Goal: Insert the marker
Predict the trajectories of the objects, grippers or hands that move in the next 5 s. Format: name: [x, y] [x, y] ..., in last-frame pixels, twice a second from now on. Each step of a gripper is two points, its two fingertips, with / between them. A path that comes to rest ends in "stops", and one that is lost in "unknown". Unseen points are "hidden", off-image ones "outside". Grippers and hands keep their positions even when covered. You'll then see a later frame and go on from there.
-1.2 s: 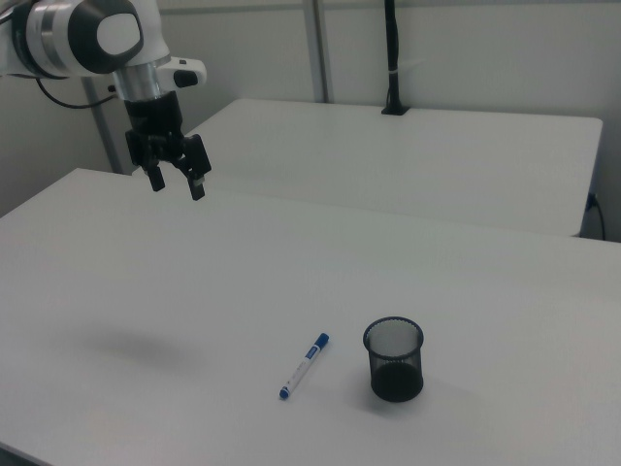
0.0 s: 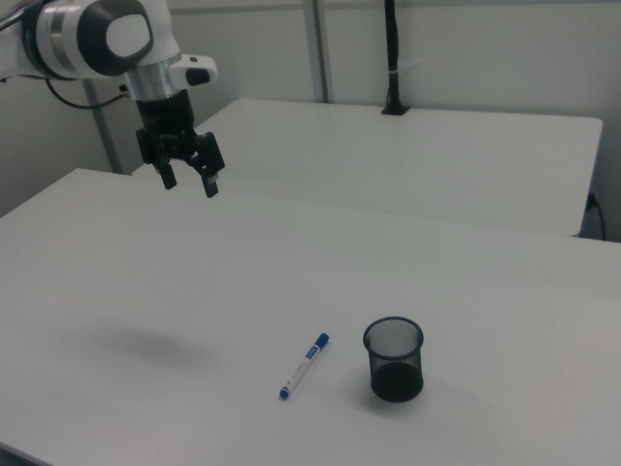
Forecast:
blue and white marker: [305, 366] [305, 366] [305, 366] [304, 366] [303, 367] [316, 332] [334, 300] [372, 298] [405, 299] [402, 328] [400, 348]
gripper: [213, 195]/[175, 188] [267, 231]/[225, 223] [299, 279]/[258, 269] [326, 331]/[287, 323] [324, 354]/[312, 351] [326, 342]/[319, 341] [349, 275]/[342, 273] [402, 256]/[394, 253] [429, 276]/[421, 273] [427, 296]/[412, 289] [375, 262]/[337, 250]

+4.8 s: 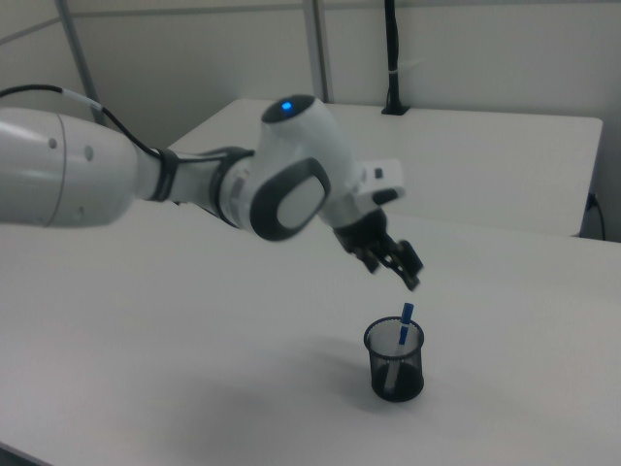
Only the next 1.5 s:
gripper: [415, 286]/[380, 272] [278, 218]/[242, 214] [194, 185]/[156, 183] [201, 199]/[162, 195]

